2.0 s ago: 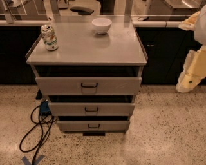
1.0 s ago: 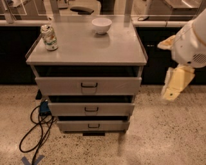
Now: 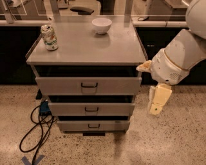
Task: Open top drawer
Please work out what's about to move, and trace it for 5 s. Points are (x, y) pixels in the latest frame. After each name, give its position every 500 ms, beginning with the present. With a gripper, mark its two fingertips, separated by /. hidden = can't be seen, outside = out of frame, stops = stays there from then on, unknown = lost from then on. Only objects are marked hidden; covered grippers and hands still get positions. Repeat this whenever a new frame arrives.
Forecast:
white gripper with yellow fingers: (137, 69)/(152, 115) (130, 77)/(141, 122) (115, 91)/(117, 137) (111, 85)/(106, 129) (116, 87)/(109, 126) (122, 81)/(114, 115) (123, 75)/(117, 109) (120, 76)/(112, 108) (120, 75)/(109, 107) (118, 75)/(107, 107) (118, 75)/(107, 107)

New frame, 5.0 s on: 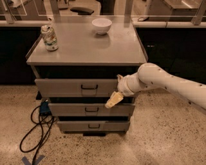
gray drawer with black handle: (89, 87) (89, 87) (89, 86) (88, 87) (88, 89) (88, 91) (88, 93) (88, 94) (88, 96) (87, 98) (87, 99)
white gripper with yellow fingers: (118, 75)/(107, 107) (117, 74)/(106, 106) (117, 74)/(106, 105) (116, 75)/(106, 100) (114, 77)/(107, 92) (111, 82)/(108, 90) (110, 85)/(108, 91) (110, 87)/(108, 93) (111, 90)/(109, 96) (111, 92)/(109, 99) (111, 96)/(109, 103)

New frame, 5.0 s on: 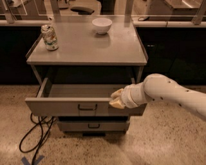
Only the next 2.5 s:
gray drawer with black handle: (87, 99) (87, 101) (87, 102) (87, 104) (86, 105) (86, 106)
white gripper with yellow fingers: (111, 96)/(109, 103) (112, 99)/(110, 106) (112, 102)/(110, 109) (113, 104)/(111, 112) (113, 106)/(111, 114) (114, 108)/(111, 116)

